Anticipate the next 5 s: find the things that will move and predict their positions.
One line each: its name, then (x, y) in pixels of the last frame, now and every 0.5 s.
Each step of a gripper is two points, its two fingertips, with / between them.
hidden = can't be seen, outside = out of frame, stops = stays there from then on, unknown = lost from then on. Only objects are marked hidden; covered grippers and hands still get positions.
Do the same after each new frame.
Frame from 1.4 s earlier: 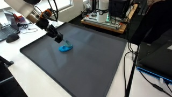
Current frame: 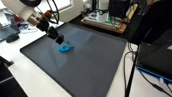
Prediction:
teal spoon with black block handle: (65, 42) (63, 42) (62, 41) (60, 41) (58, 41) (56, 41) (57, 41) (57, 41) (58, 41) (60, 40) (62, 39)
gripper: (61, 37)/(60, 40) (60, 37)/(60, 40) (60, 37)/(60, 40) (53, 33)/(52, 36) (47, 29)/(47, 32) (52, 32)/(53, 35) (55, 33)/(57, 37) (56, 33)/(59, 38) (57, 33)/(59, 38) (58, 31)/(61, 36) (60, 28)/(64, 35)

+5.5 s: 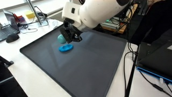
teal spoon with black block handle: (64, 38) (66, 41) (66, 44) (64, 45) (63, 46) (61, 47) (58, 46) (57, 46) (56, 47) (55, 47) (55, 47)
gripper: (65, 32)/(69, 38) (68, 37)/(72, 43) (70, 41)/(73, 47) (67, 42)/(71, 47) (63, 42)/(67, 47) (60, 42)/(65, 47) (56, 40)/(61, 45) (53, 39)/(58, 44) (52, 40)/(56, 44) (50, 40)/(53, 44) (49, 39)/(52, 43)

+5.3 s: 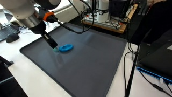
teal spoon with black block handle: (54, 47) (54, 46) (53, 45) (53, 44) (54, 43) (55, 42) (57, 41) (59, 40) (60, 40) (59, 40) (57, 39)
gripper: (49, 40)/(52, 43) (49, 39)/(52, 43) (48, 38)/(51, 41) (48, 37)/(51, 39) (49, 37)/(52, 38) (50, 37)/(52, 37) (51, 37)/(54, 35) (54, 36)/(56, 34) (55, 37)/(57, 35) (55, 38)/(57, 35) (52, 36)/(55, 33)

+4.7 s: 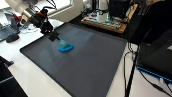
teal spoon with black block handle: (59, 40) (56, 37) (57, 35) (55, 36) (58, 39) (59, 39) (60, 39) (59, 37) (58, 35) (60, 37) (61, 41)
gripper: (54, 37)/(56, 35) (51, 33)/(53, 31) (51, 30)/(54, 30) (49, 30)/(53, 30) (52, 33)/(56, 34) (55, 32)/(59, 33) (57, 32)/(60, 33) (51, 29)/(55, 31) (52, 27)/(57, 28) (57, 30)/(61, 32) (58, 35)/(62, 37)

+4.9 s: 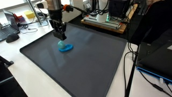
teal spoon with black block handle: (61, 41) (61, 42) (62, 42) (61, 43) (61, 42) (60, 43) (60, 43) (59, 43) (59, 43) (59, 43) (57, 40)
gripper: (58, 34)/(62, 36) (59, 36)/(63, 37) (59, 36)/(63, 38) (58, 36)/(63, 37) (57, 36)/(62, 37) (57, 37)/(61, 37) (56, 37)/(60, 37) (55, 38)/(59, 38) (54, 38)/(59, 38) (55, 38)/(59, 39) (54, 35)/(58, 36)

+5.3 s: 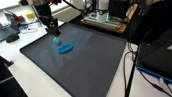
teal spoon with black block handle: (55, 37) (52, 33) (55, 33) (55, 34) (57, 37) (58, 39) (59, 42) (58, 46) (58, 48) (57, 48) (54, 47)
gripper: (51, 31)/(56, 32) (49, 26)/(53, 28) (51, 26)/(55, 29) (51, 26)/(56, 29) (53, 24)/(58, 29) (56, 30)/(60, 35) (58, 36)/(62, 41) (59, 40)/(63, 46) (59, 43)/(62, 49) (56, 42)/(60, 48) (51, 41)/(56, 46)

